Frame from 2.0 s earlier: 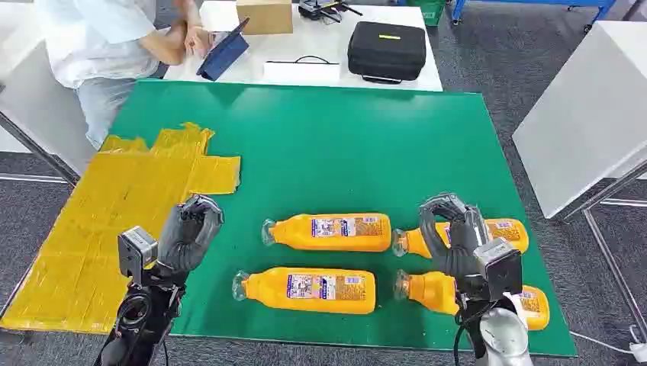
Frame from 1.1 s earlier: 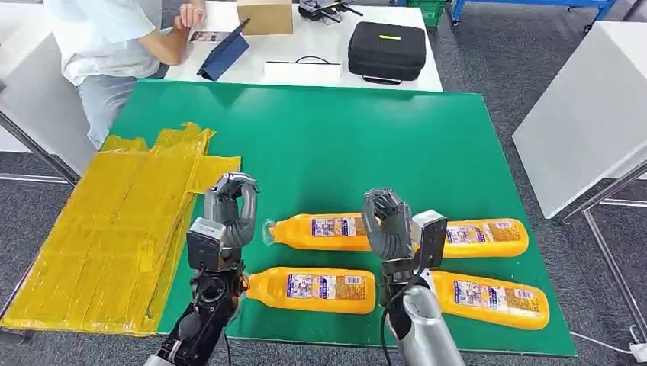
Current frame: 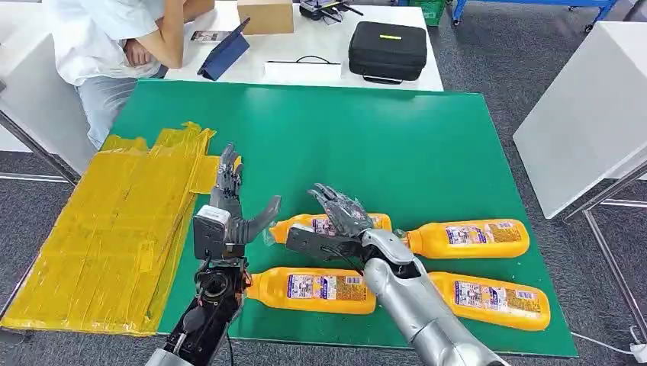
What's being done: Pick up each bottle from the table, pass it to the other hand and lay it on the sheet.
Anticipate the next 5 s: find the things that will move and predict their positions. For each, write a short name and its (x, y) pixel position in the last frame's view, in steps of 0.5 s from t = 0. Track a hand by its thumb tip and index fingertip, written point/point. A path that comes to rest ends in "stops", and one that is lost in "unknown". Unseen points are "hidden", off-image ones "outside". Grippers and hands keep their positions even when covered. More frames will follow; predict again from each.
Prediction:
orange bottle: (330, 232) (332, 227) (334, 222) (340, 192) (346, 161) (337, 153) (317, 159) (301, 164) (298, 162) (248, 149) (167, 130)
left robot hand: (278, 198)/(231, 145) (278, 202)/(234, 150) (278, 205)/(237, 156) (298, 200)/(266, 141) (318, 194)/(295, 126) (328, 191)/(310, 120) (329, 188)/(315, 120) (330, 185)/(318, 122) (328, 178)/(311, 134) (274, 163)/(256, 127) (186, 142)/(168, 105)
right robot hand: (321, 231)/(309, 190) (330, 234)/(323, 196) (339, 237)/(338, 201) (342, 214)/(351, 178) (345, 192)/(365, 154) (336, 190)/(359, 148) (319, 201)/(340, 155) (303, 211)/(325, 158) (294, 212)/(322, 151) (301, 203)/(336, 137) (320, 188)/(361, 118)
human hand on the left: outside outside outside outside (215, 3)/(223, 12) (212, 10)/(221, 18) (206, 21)/(217, 28) (201, 29)/(214, 36) (203, 29)/(216, 36) (202, 27)/(214, 35) (200, 24)/(210, 33)
human hand on the right: (132, 44)/(134, 64) (132, 46)/(136, 65) (132, 48)/(139, 66) outside outside outside outside (126, 36)/(136, 49) stops

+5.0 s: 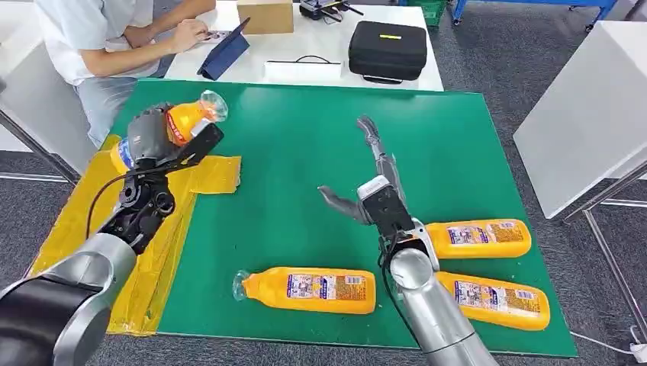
orange bottle: (167, 130) (182, 130) (196, 129) (212, 113) (226, 93) (231, 88) (228, 92) stops
orange bottle: (308, 290) (308, 290) (308, 290) (308, 290) (308, 288) (308, 282) (308, 274) (309, 268) (309, 263) (309, 258) (318, 245)
left robot hand: (186, 142)/(168, 105) (194, 156)/(178, 118) (202, 170)/(187, 131) (207, 166)/(194, 135) (216, 148)/(181, 101) (226, 128)/(187, 81) (225, 128)/(184, 81) (225, 130)/(184, 84) (227, 134)/(187, 90) (229, 139)/(189, 95) (233, 139)/(194, 94)
right robot hand: (320, 188)/(361, 118) (317, 215)/(331, 147) (313, 243)/(302, 175) (306, 280)/(279, 222) (298, 287)/(268, 235) (304, 282)/(274, 227) (317, 276)/(285, 212) (324, 273)/(295, 210) (326, 273)/(303, 216) (329, 273)/(311, 222) (333, 264)/(326, 221)
human hand on the left: (200, 24)/(210, 33) (200, 25)/(211, 34) (200, 27)/(212, 35) (202, 29)/(214, 38) (204, 33)/(217, 41) (205, 36)/(218, 43) (205, 33)/(218, 41) stops

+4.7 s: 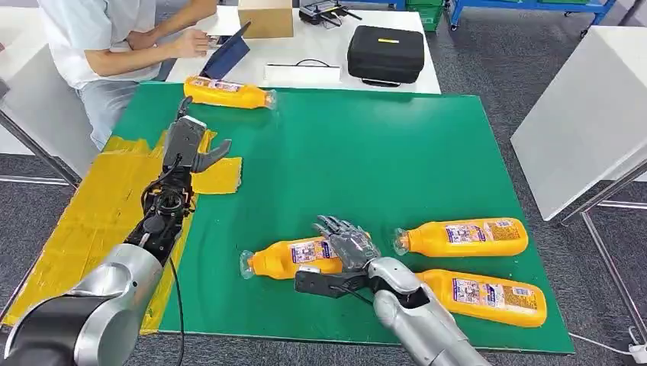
orange bottle: (309, 256) (324, 238) (349, 198) (363, 168) (333, 163) (305, 164) (296, 167) (291, 165) (278, 158) (226, 136) (185, 113)
left robot hand: (229, 141)/(190, 97) (235, 138)/(196, 91) (255, 138)/(215, 80) (287, 153)/(260, 85) (308, 168)/(288, 102) (312, 171)/(297, 110) (310, 171)/(305, 117) (307, 168)/(302, 127) (292, 161)/(287, 122) (240, 134)/(215, 100) (216, 119)/(160, 89)
right robot hand: (330, 273)/(314, 224) (336, 259)/(333, 219) (353, 230)/(367, 195) (362, 205)/(386, 169) (335, 200)/(357, 159) (312, 204)/(331, 159) (302, 207)/(320, 163) (297, 209)/(316, 162) (295, 210)/(318, 153) (316, 199)/(352, 135) (354, 199)/(389, 146)
human hand on the left: (205, 34)/(218, 42) (207, 31)/(224, 37) (208, 28)/(224, 33) (207, 26)/(222, 30) (207, 25)/(222, 29) (207, 25)/(222, 29) (207, 25)/(222, 29) (207, 25)/(222, 29) (207, 25)/(221, 30) (204, 22)/(215, 30) (205, 22)/(216, 30)

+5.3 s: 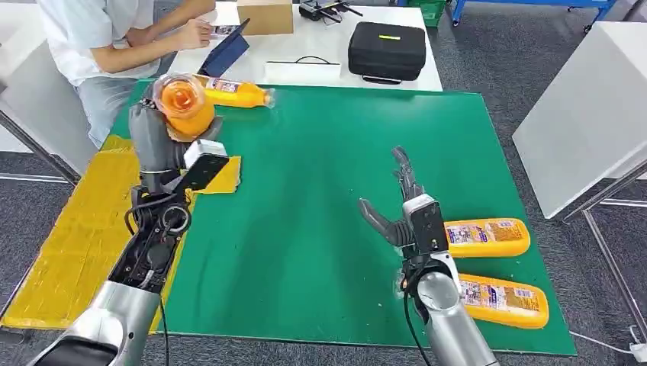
orange bottle: (187, 111) (189, 171) (185, 187) (191, 184) (190, 192) stops
orange bottle: (466, 239) (466, 239) (466, 239) (466, 239) (466, 239) (466, 239) (465, 239) (465, 240) (464, 241) (450, 204) (437, 168)
left robot hand: (220, 119)/(167, 85) (216, 176)/(222, 136) (215, 198)/(223, 157) (220, 200)/(229, 156) (236, 187)/(240, 141) (258, 181)/(231, 124) (259, 179)/(230, 122) (261, 176)/(230, 120) (263, 174)/(229, 118) (266, 174)/(238, 121) (270, 175)/(246, 124)
right robot hand: (361, 200)/(396, 149) (383, 217)/(426, 166) (389, 220)/(430, 165) (397, 222)/(437, 162) (412, 234)/(440, 172) (448, 232)/(467, 174) (456, 239)/(470, 186) (464, 246)/(472, 199) (472, 253)/(475, 211) (452, 223)/(465, 185) (432, 194)/(454, 158)

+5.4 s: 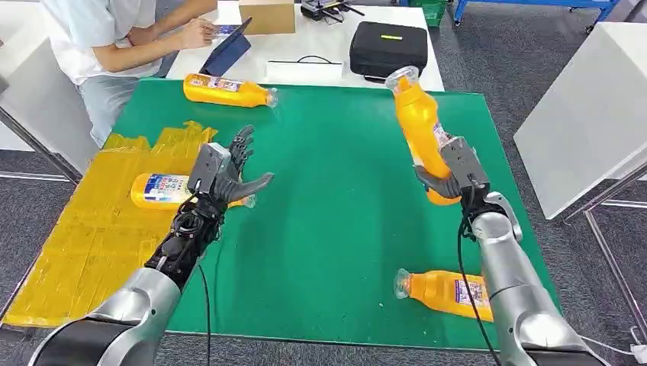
orange bottle: (190, 192) (190, 192) (190, 192) (189, 193) (183, 197) (176, 201) (182, 180) (207, 142) (231, 120) (226, 124) (222, 127)
orange bottle: (426, 139) (363, 153) (305, 180) (298, 181) (277, 176) (256, 172) (238, 167) (225, 162) (216, 166) (203, 184) (191, 201)
left robot hand: (273, 175)/(253, 126) (300, 184)/(290, 127) (309, 184)/(299, 127) (304, 185)/(296, 128) (285, 179)/(273, 131) (267, 172)/(251, 134) (251, 168)/(230, 133) (241, 166)/(215, 131) (236, 172)/(211, 139) (226, 193)/(219, 162) (216, 213)/(226, 185)
right robot hand: (417, 170)/(446, 136) (358, 186)/(384, 152) (308, 214)/(329, 174) (304, 215)/(327, 174) (314, 210)/(333, 159) (324, 205)/(340, 144) (349, 208)/(367, 144) (376, 215)/(398, 151) (387, 225)/(407, 160) (395, 244)/(408, 177) (401, 259)/(408, 191)
human hand on the left: (207, 22)/(219, 29) (202, 21)/(214, 29) (179, 33)/(188, 42) (164, 100)/(171, 117) (166, 127)/(163, 143) (167, 155)/(155, 170) (165, 146)/(153, 160) (159, 108)/(156, 123) (147, 82)/(153, 97) (130, 84)/(138, 96) (119, 86)/(128, 95)

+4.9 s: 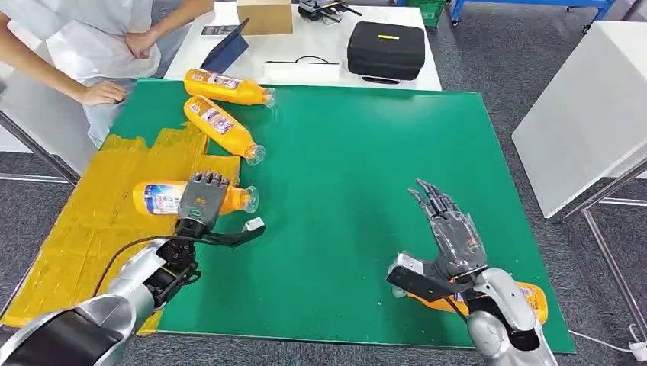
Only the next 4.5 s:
orange bottle: (222, 127) (224, 127) (224, 127) (224, 127) (224, 127) (224, 127) (231, 118) (238, 106) stops
orange bottle: (193, 198) (185, 198) (187, 186) (188, 186) (189, 189) (194, 189) (206, 155) (213, 125) (214, 119) (214, 119)
orange bottle: (477, 298) (477, 298) (477, 298) (477, 298) (477, 298) (473, 292) (468, 274) (456, 244) (447, 185) (378, 162)
left robot hand: (218, 209)/(226, 180) (211, 214)/(222, 179) (201, 211)/(200, 173) (219, 195)/(200, 149) (245, 177)/(207, 121) (258, 181)/(218, 121) (261, 187)/(221, 126) (265, 193)/(225, 129) (292, 204)/(264, 132) (308, 204)/(290, 132)
right robot hand: (401, 259)/(408, 190) (408, 273)/(404, 206) (428, 311)/(414, 243) (458, 322)/(452, 260) (489, 325)/(497, 270) (483, 313)/(480, 261) (469, 293)/(464, 248) (454, 266)/(461, 226) (431, 211)/(465, 175) (361, 190)/(396, 154)
human hand on the left: (117, 86)/(126, 95) (121, 86)/(130, 95) (121, 86)/(131, 95) (124, 82)/(133, 93) (127, 78)/(135, 91) (156, 133)/(144, 162) (176, 134)/(164, 165) (176, 59)/(179, 76) (200, 27)/(214, 33) (210, 28)/(226, 33)
human hand on the right: (124, 35)/(134, 57) (128, 36)/(137, 57) (128, 30)/(135, 48) (127, 30)/(134, 48) (125, 33)/(134, 51) (125, 35)/(135, 54) (126, 38)/(136, 56) (127, 37)/(138, 52) (127, 36)/(138, 48) (123, 24)/(133, 42)

